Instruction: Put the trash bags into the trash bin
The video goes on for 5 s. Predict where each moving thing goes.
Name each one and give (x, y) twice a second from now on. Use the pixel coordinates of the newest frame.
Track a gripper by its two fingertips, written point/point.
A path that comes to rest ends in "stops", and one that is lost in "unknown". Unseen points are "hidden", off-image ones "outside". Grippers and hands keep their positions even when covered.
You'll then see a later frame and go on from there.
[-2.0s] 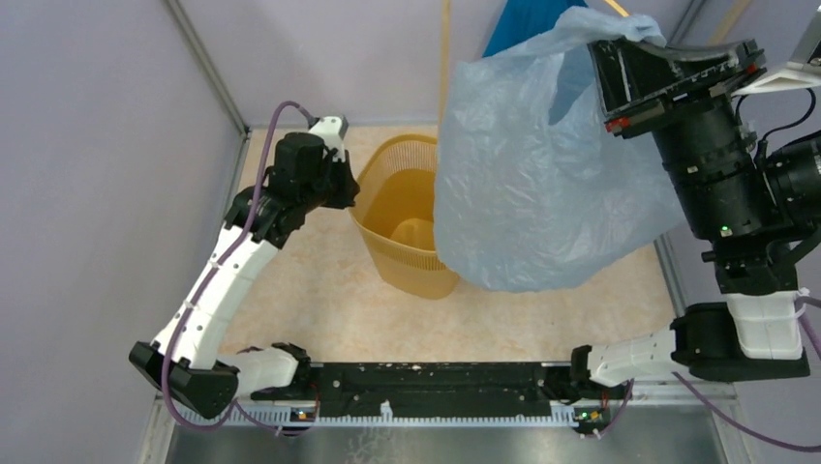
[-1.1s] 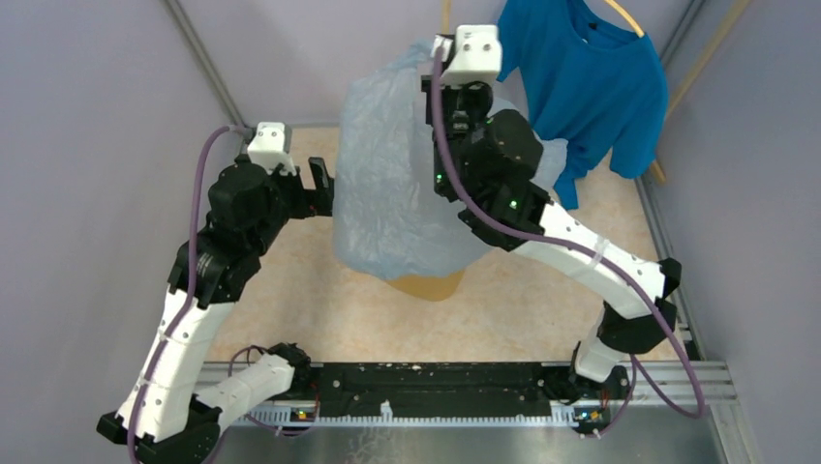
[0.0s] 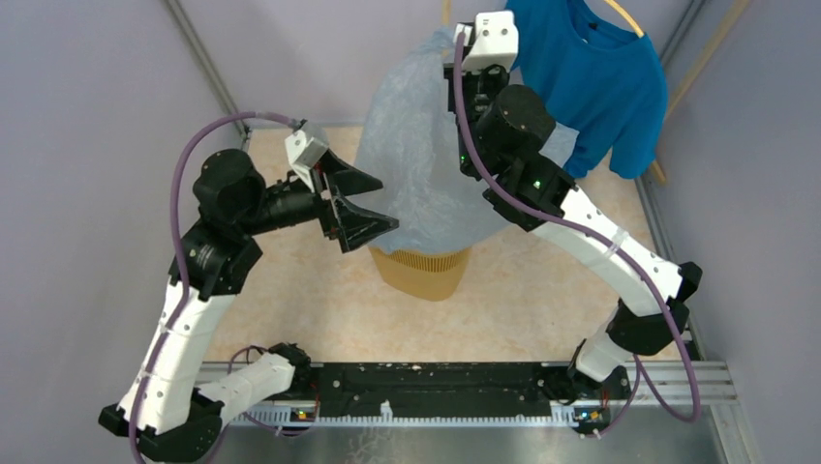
light blue plastic trash bag: (444, 151) (444, 159) (446, 160) (445, 161) (436, 162) (432, 177) (432, 182) (435, 183) (445, 182) (443, 186) (442, 190)
robot's left gripper: (381, 184)/(397, 219) (404, 175)/(433, 190) (378, 170)/(415, 188) (433, 194)/(455, 228) (411, 196)/(434, 206) (385, 199)/(422, 220) (344, 187)/(387, 199) (343, 202)/(382, 206) (366, 169)/(402, 175) (339, 155)/(380, 163) (405, 134)/(432, 121)
robot's right gripper: (469, 52)/(469, 52) (452, 61)/(452, 61) (434, 82)/(434, 82) (440, 80)/(440, 80) (435, 90)/(435, 90) (420, 124)/(420, 124) (409, 149)/(409, 149) (426, 142)/(426, 142) (438, 134)/(438, 134) (428, 134)/(428, 134) (408, 146)/(408, 146)

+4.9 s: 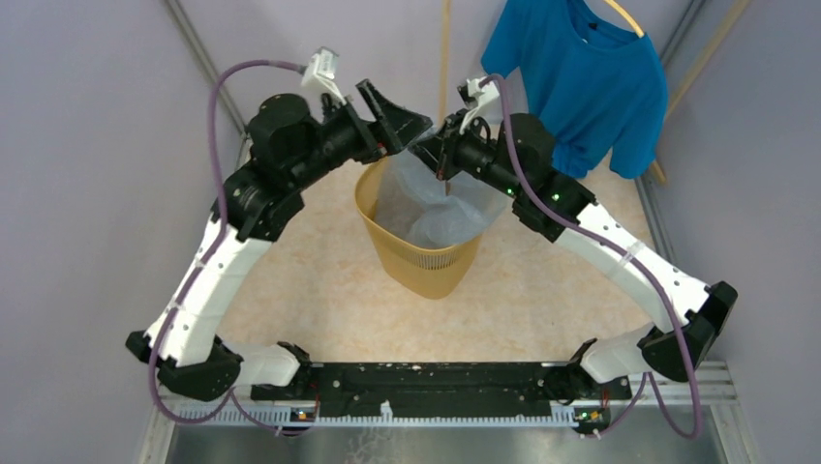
light blue plastic trash bag: (443, 190) (440, 192) (437, 190) (435, 191) (432, 192) (428, 192) (427, 193) (428, 194) (428, 196) (426, 199) (426, 204)
robot's left gripper: (399, 130)/(427, 119) (415, 131)/(426, 123) (409, 147)/(409, 147) (401, 154)/(401, 154) (399, 156)/(399, 156) (366, 171)/(366, 171) (311, 197)/(324, 195) (336, 200)/(367, 188) (356, 203)/(358, 202) (340, 224)/(340, 224) (340, 246)/(340, 246)
robot's right gripper: (408, 145)/(408, 145) (404, 150)/(404, 150) (409, 176)/(440, 156) (414, 183)/(434, 161) (417, 186)/(420, 183) (452, 154)/(452, 154) (492, 147)/(492, 147) (480, 155)/(480, 155) (494, 155)/(494, 155) (515, 178)/(515, 178) (534, 209)/(534, 209)

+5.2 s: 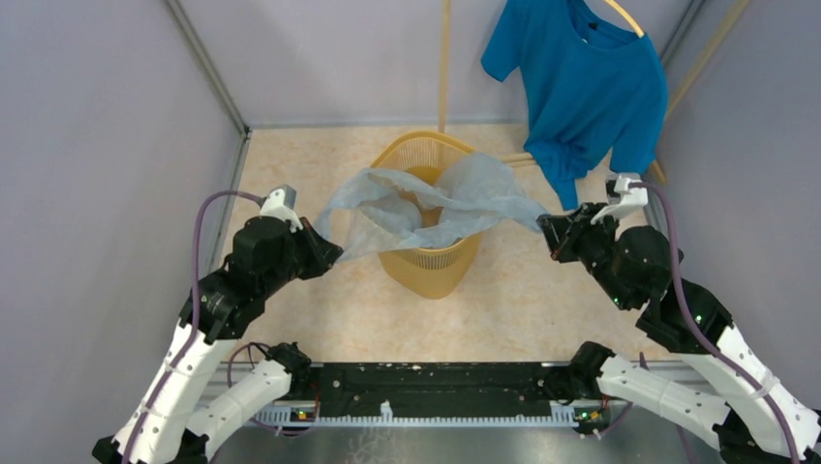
robot's left gripper: (340, 249)/(340, 249) (338, 264)/(338, 264) (346, 255)/(346, 255) (343, 263)/(343, 263) (348, 255)/(348, 255) (309, 251)/(342, 244) (330, 221)/(366, 227) (326, 207)/(352, 210) (329, 201)/(351, 203) (333, 191)/(352, 193) (326, 183)/(355, 186)
robot's right gripper: (540, 215)/(540, 215) (523, 224)/(523, 224) (549, 228)/(549, 228) (544, 228)/(544, 228) (542, 222)/(543, 222) (512, 228)/(542, 217) (491, 223)/(519, 203) (489, 220)/(517, 192) (495, 185)/(498, 183) (472, 147)/(472, 147) (480, 158)/(501, 150)

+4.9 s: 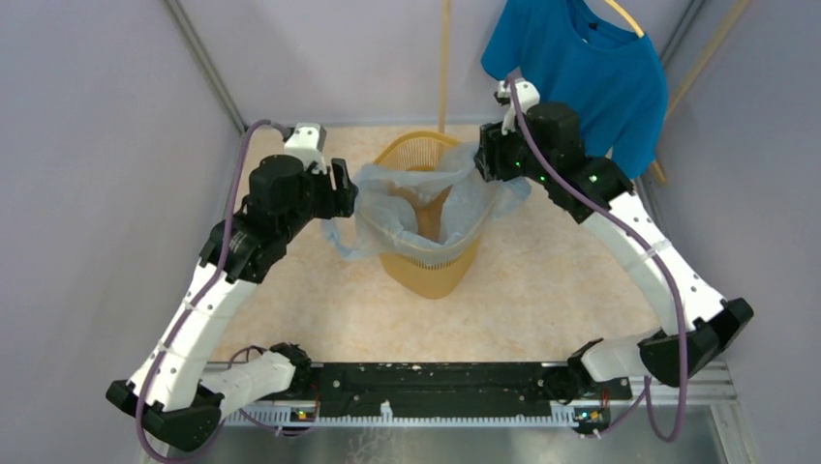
robot's left gripper: (326, 186)/(355, 189) (330, 182)/(354, 184) (338, 182)/(349, 183) (342, 180)/(349, 181) (344, 180)/(347, 180) (350, 171)/(350, 171) (345, 168)/(345, 168) (358, 167)/(358, 167) (358, 180)/(358, 180) (360, 187)/(360, 187) (361, 203)/(361, 203)
robot's right gripper: (475, 159)/(493, 152) (484, 155)/(503, 148) (489, 183)/(520, 160) (471, 200)/(489, 177) (483, 168)/(485, 167) (478, 141)/(478, 141) (460, 131)/(460, 131) (469, 131)/(469, 131) (459, 131)/(460, 131) (471, 153)/(472, 153) (480, 149)/(481, 149)

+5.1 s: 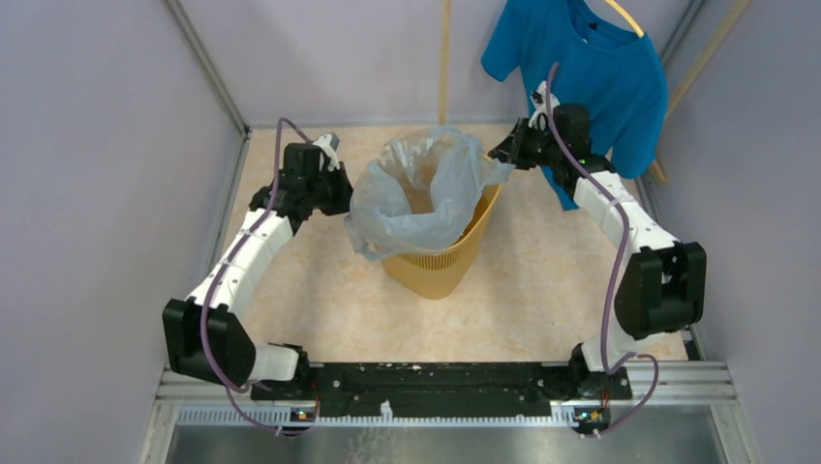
light blue plastic trash bag: (421, 194) (421, 195) (421, 195) (423, 194) (427, 194) (431, 196) (431, 199) (431, 203) (428, 206) stops
robot's left gripper: (361, 203)/(361, 203) (323, 202)/(351, 197) (313, 238)/(347, 228) (339, 254)/(367, 242) (349, 257)/(373, 247) (353, 259)/(373, 250) (356, 260)/(373, 252) (357, 269)/(371, 263) (359, 277)/(372, 271) (355, 287)/(372, 278) (329, 276)/(357, 260)
robot's right gripper: (487, 155)/(488, 155) (503, 153)/(523, 156) (507, 142)/(527, 151) (494, 169)/(501, 173) (506, 174)/(506, 174) (515, 196)/(515, 196) (514, 216)/(514, 216) (509, 226)/(509, 226) (499, 241)/(499, 241) (496, 247)/(500, 248) (525, 201)/(555, 205)

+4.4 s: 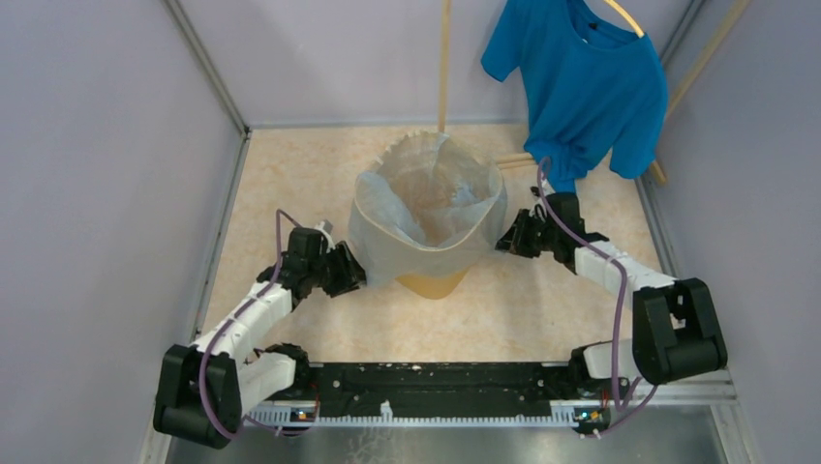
robot's left gripper: (358, 286)/(371, 278) (334, 279)/(362, 264) (314, 260)/(344, 246) (335, 248)/(364, 242) (344, 251)/(372, 247) (344, 252)/(371, 248) (344, 252)/(372, 249) (343, 252)/(371, 248) (343, 252)/(371, 249) (338, 257)/(367, 253) (334, 253)/(363, 249)
robot's right gripper: (495, 246)/(497, 247) (520, 212)/(548, 216) (429, 156)/(467, 139) (385, 226)/(407, 209) (410, 191)/(437, 177) (414, 166)/(417, 164) (416, 198)/(438, 186) (408, 239)/(430, 226) (406, 231)/(433, 217) (394, 221)/(423, 207) (394, 225)/(423, 210)

